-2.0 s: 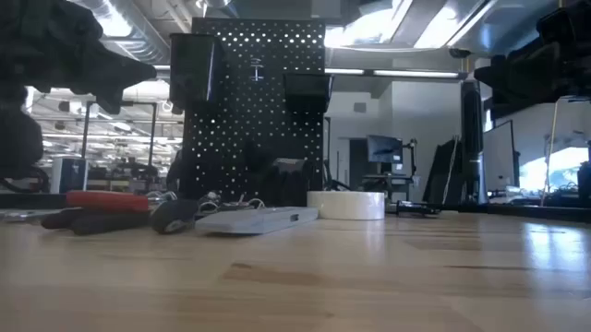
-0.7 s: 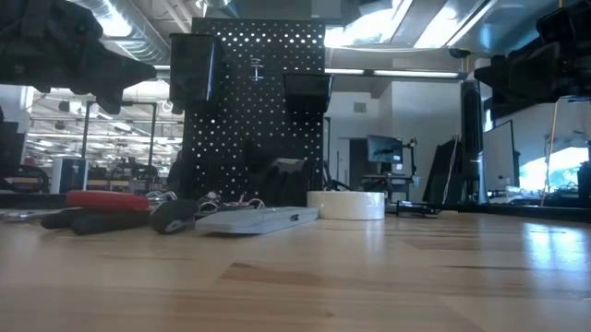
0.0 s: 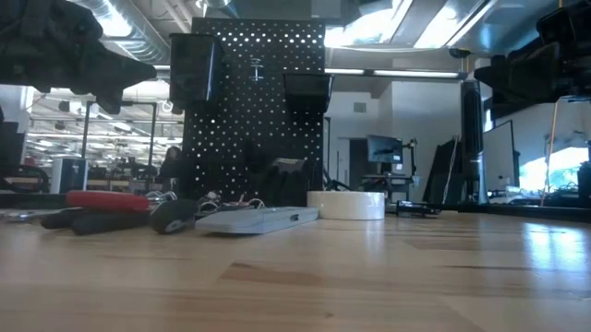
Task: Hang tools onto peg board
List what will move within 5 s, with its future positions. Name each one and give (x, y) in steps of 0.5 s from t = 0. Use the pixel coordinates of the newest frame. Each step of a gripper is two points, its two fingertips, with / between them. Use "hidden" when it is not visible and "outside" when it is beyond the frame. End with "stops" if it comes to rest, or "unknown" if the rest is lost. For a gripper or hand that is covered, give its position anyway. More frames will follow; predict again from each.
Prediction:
white tape roll: (345, 206) (345, 206) (345, 206) (345, 206) (345, 206) (345, 206) (345, 206) (345, 206) (349, 206) (356, 206) (360, 207)
robot's left gripper: (154, 74)/(154, 74) (154, 74)/(154, 74) (155, 61)/(155, 61) (160, 40)/(160, 40) (173, 54)/(173, 54) (173, 56)/(173, 55) (175, 63)/(175, 63) stops
robot's right gripper: (479, 77)/(478, 77) (479, 74)/(478, 74) (479, 60)/(478, 61) (468, 52)/(468, 53) (435, 59)/(435, 59) (379, 79)/(379, 80) (352, 130)/(352, 131) (348, 171)/(349, 167) (349, 194)/(348, 189) (352, 192)/(348, 192) (399, 177)/(390, 178)

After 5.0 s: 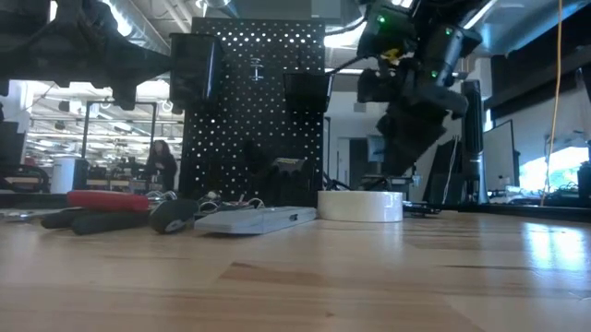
white tape roll: (360, 207) (360, 207) (358, 207) (381, 207) (373, 165) (359, 112) (339, 70) (318, 54) (308, 62) stops
robot's left gripper: (175, 65)/(175, 65) (175, 65)/(175, 65) (176, 67)/(176, 67) (176, 67)/(176, 67) (176, 63)/(176, 63) (189, 25)/(189, 25) (253, 26)/(253, 26) (273, 45)/(278, 34) (275, 64)/(286, 50) (274, 56)/(284, 41) (267, 58)/(278, 46)
robot's right gripper: (399, 177)/(390, 178) (383, 179)/(393, 180) (379, 206)/(388, 205) (388, 224)/(393, 221) (375, 160)/(379, 159) (361, 104)/(366, 101) (338, 63)/(344, 61) (322, 62)/(328, 60) (311, 64)/(317, 62) (312, 63)/(318, 61) (315, 68)/(321, 66)

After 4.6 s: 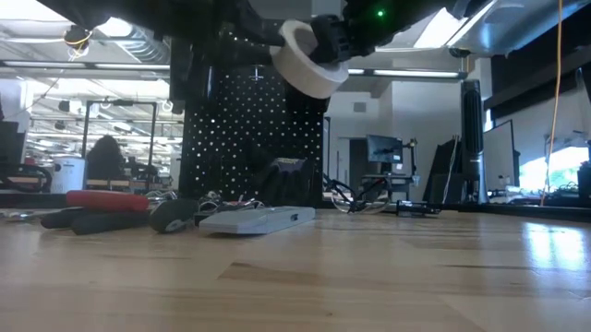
white tape roll: (309, 59) (305, 64) (302, 68) (302, 72) (303, 72) (284, 48) (267, 28) (247, 30) (228, 45) (244, 70) (318, 107)
robot's left gripper: (275, 49)/(284, 34) (261, 63)/(272, 53) (284, 22)/(291, 3) (258, 62)/(270, 52) (258, 60)/(270, 49) (257, 40)/(262, 14) (261, 4)/outside (252, 4)/outside (238, 23)/(242, 17) (233, 59)/(235, 52) (330, 102)/(331, 98)
robot's right gripper: (312, 63)/(318, 61) (317, 68)/(323, 65) (304, 68)/(311, 68) (305, 67)/(311, 67) (304, 71)/(310, 70) (279, 41)/(284, 43) (261, 29)/(266, 33) (268, 22)/(275, 30) (285, 32)/(288, 47) (340, 80)/(337, 87) (466, 78)/(452, 84)

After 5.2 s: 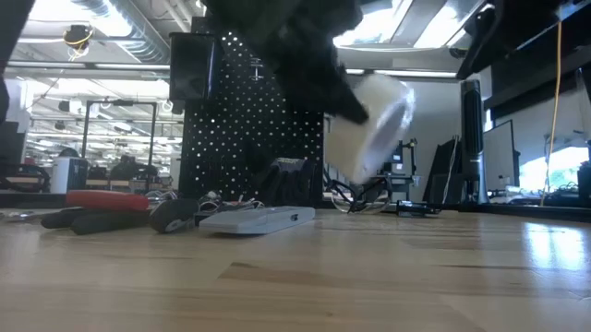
white tape roll: (369, 129) (372, 178) (366, 196) (362, 207) (366, 207) (372, 201) (354, 150) (331, 97) (318, 71) (311, 66) (299, 63)
robot's left gripper: (367, 127)/(364, 125) (359, 198)/(355, 200) (360, 167)/(354, 171) (258, 126)/(258, 125) (225, 156)/(229, 155) (236, 149)/(242, 146) (274, 107)/(290, 96) (279, 70)/(296, 54) (281, 73)/(297, 58) (280, 74)/(297, 60) (281, 73)/(294, 64)
robot's right gripper: (473, 71)/(461, 77) (448, 107)/(444, 111) (427, 120)/(429, 127) (385, 170)/(398, 175) (375, 206)/(387, 208) (379, 208)/(382, 207) (356, 139)/(362, 138) (346, 82)/(353, 80) (329, 67)/(336, 66) (321, 47)/(328, 47) (316, 45)/(326, 46)

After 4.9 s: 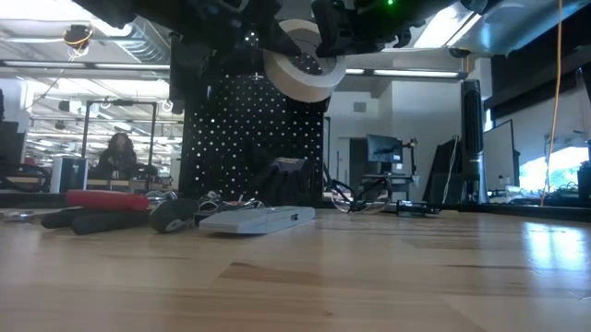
white tape roll: (305, 61) (276, 73) (246, 84) (226, 108) (218, 140) (215, 152) (214, 162) (213, 167) stops
robot's left gripper: (282, 72)/(295, 63) (275, 73)/(288, 67) (221, 70)/(228, 69) (219, 94)/(222, 103) (217, 119)/(217, 130) (214, 137)/(212, 147) (215, 136)/(211, 151) (213, 118)/(210, 138) (209, 113)/(211, 132) (192, 147)/(196, 158) (191, 156)/(196, 162)
robot's right gripper: (317, 45)/(325, 46) (317, 35)/(330, 35) (345, 31)/(354, 30) (359, 95)/(365, 92) (366, 111)/(373, 107) stops

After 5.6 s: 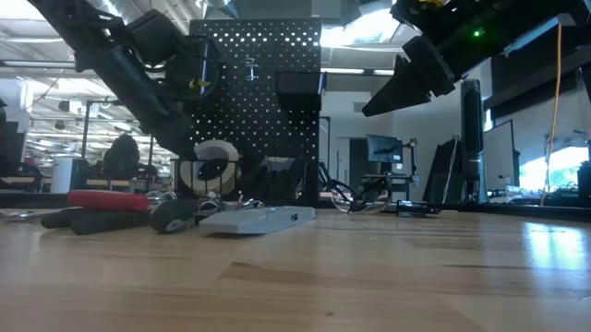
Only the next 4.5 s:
flat gray utility knife: (258, 219) (258, 219) (258, 219) (258, 219) (258, 219) (258, 219) (258, 219) (264, 220) (274, 220) (274, 220)
robot's left gripper: (188, 149)/(196, 158) (190, 142)/(195, 147) (134, 150)/(135, 142) (98, 182)/(98, 176) (122, 177)/(112, 159) (199, 151)/(193, 138) (258, 169)/(262, 165) (266, 204)/(272, 209) (298, 195)/(306, 198) (276, 165)/(291, 162)
robot's right gripper: (365, 113)/(370, 110) (365, 113)/(370, 111) (366, 114)/(371, 111) (366, 115)/(370, 110) (366, 114)/(370, 110) (361, 124)/(363, 121) (352, 128)/(354, 127) (351, 149)/(353, 147) (351, 170)/(351, 166) (335, 157)/(336, 153)

